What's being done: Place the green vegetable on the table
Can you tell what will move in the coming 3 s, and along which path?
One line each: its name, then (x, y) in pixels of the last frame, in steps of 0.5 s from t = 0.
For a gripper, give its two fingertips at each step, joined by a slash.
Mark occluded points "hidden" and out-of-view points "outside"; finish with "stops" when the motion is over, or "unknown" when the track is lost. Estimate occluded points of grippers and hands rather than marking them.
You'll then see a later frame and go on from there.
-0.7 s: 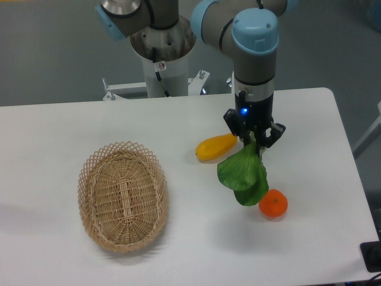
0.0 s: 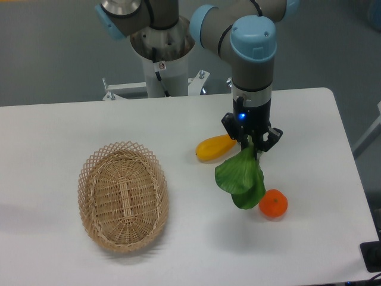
green leafy vegetable: (242, 174) (236, 180) (226, 203) (217, 223) (214, 228) stops
gripper: (257, 157)/(245, 152) (251, 162)/(238, 157) (239, 186)/(227, 182) (229, 205)/(217, 201) (224, 209)/(208, 205) (238, 211)/(205, 205) (256, 195)/(220, 189)

